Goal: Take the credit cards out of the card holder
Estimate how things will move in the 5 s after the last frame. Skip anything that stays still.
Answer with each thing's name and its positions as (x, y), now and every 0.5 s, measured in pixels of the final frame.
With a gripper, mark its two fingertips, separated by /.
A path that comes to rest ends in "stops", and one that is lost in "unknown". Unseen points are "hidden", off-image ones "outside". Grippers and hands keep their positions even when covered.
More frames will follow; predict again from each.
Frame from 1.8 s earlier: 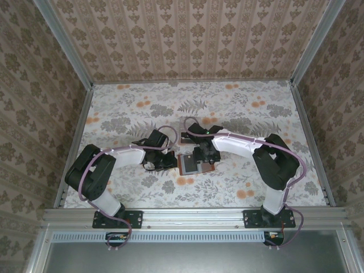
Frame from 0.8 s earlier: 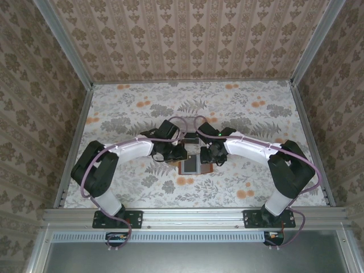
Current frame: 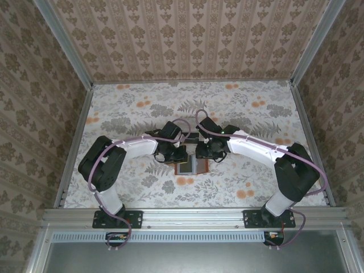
black credit card: (185, 164) (185, 164) (185, 164) (187, 164) (188, 164) (188, 164) (188, 164) (188, 164) (189, 163) (191, 162) (194, 162)
robot's right gripper: (199, 156)/(206, 156) (187, 159)/(192, 160) (187, 161)/(191, 162) (190, 161)/(194, 161) (192, 160)/(197, 161) (192, 161)/(196, 162) (191, 162)/(194, 163) (192, 161)/(193, 162) (194, 160)/(195, 160) (202, 159)/(203, 160) (198, 158)/(199, 159)

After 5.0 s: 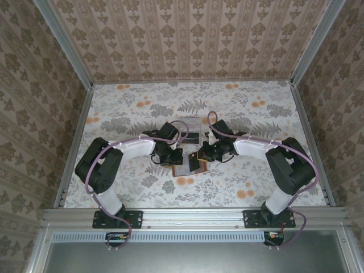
black credit card: (194, 162) (194, 163) (192, 162) (193, 162) (198, 148) (195, 133) (191, 129) (191, 134) stops
robot's left gripper: (180, 164)/(181, 164) (180, 164)/(180, 164) (175, 163)/(176, 162) (169, 165)/(170, 165) (173, 165)/(173, 165) (171, 165)/(172, 164) (166, 164)/(167, 164) (163, 165)/(164, 165) (163, 166)/(164, 166) (171, 159)/(172, 159) (176, 164)/(177, 164)
robot's right gripper: (198, 158)/(198, 159) (196, 160)/(198, 161) (195, 158)/(196, 159) (196, 159)/(196, 159) (200, 146)/(200, 146) (197, 131)/(197, 131) (191, 127)/(191, 127) (191, 133)/(191, 133) (191, 134)/(191, 130) (193, 123)/(196, 119) (192, 137)/(196, 136)

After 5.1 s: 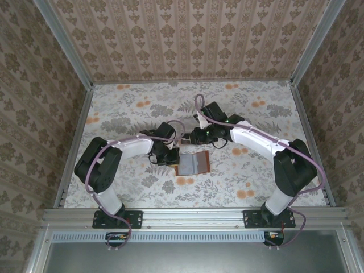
robot's right gripper: (191, 141)/(195, 140) (184, 159)/(187, 159) (183, 168)/(185, 168) (186, 166)/(193, 166) (194, 166)/(203, 165) (200, 165)/(201, 165) (206, 168)/(210, 167) (207, 166)/(212, 165) (193, 161)/(196, 161) (188, 161)/(191, 161) (187, 162)/(191, 163)

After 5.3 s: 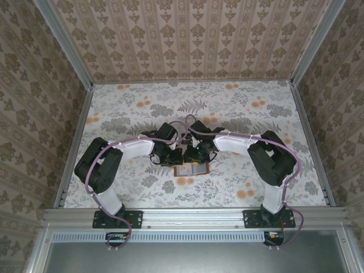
pale pink patterned credit card: (185, 165) (187, 165) (188, 165) (187, 165) (187, 165) (186, 164) (191, 164) (193, 164) (194, 163) (194, 163) (195, 157)
robot's left gripper: (181, 164)/(181, 164) (180, 165)/(180, 165) (178, 164)/(179, 164) (180, 163)/(181, 163) (179, 164)/(179, 164) (179, 164)/(179, 164) (179, 164)/(179, 164) (179, 164)/(179, 164) (179, 164)/(179, 164) (179, 164)/(179, 164) (177, 156)/(177, 156)
robot's right gripper: (187, 162)/(192, 162) (188, 161)/(193, 162) (188, 159)/(193, 160) (190, 160)/(194, 161) (189, 162)/(193, 163) (190, 162)/(190, 162) (196, 160)/(196, 161) (201, 161)/(201, 161) (197, 160)/(198, 160) (195, 161)/(196, 161) (196, 155)/(196, 156)

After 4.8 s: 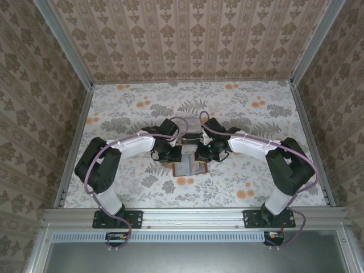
pale pink patterned credit card: (195, 163) (195, 147) (192, 126) (189, 123) (191, 127) (192, 129) stops
robot's left gripper: (179, 161)/(179, 161) (169, 152)/(170, 151) (161, 151)/(162, 150) (159, 150)/(160, 150) (158, 148)/(159, 147) (158, 148)/(158, 147) (158, 146)/(158, 146) (158, 145)/(158, 145) (159, 145)/(160, 145) (161, 146)/(162, 146) (169, 150)/(169, 149)
robot's right gripper: (196, 160)/(196, 160) (196, 146)/(197, 146) (195, 130)/(195, 129) (191, 125)/(191, 125) (193, 131)/(193, 130) (192, 134)/(192, 131) (191, 127)/(191, 124) (191, 124)/(191, 120) (190, 123)/(191, 120) (191, 125)/(191, 122) (190, 121)/(191, 117)

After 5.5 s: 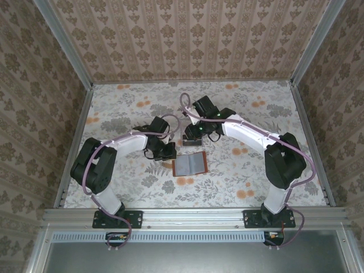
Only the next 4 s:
robot's right gripper: (188, 134)/(190, 132) (188, 147)/(191, 147) (183, 159)/(183, 159) (177, 163)/(179, 163) (180, 164)/(183, 164) (187, 163)/(194, 163) (195, 162)/(200, 162) (197, 162)/(198, 161) (206, 163)/(211, 163)

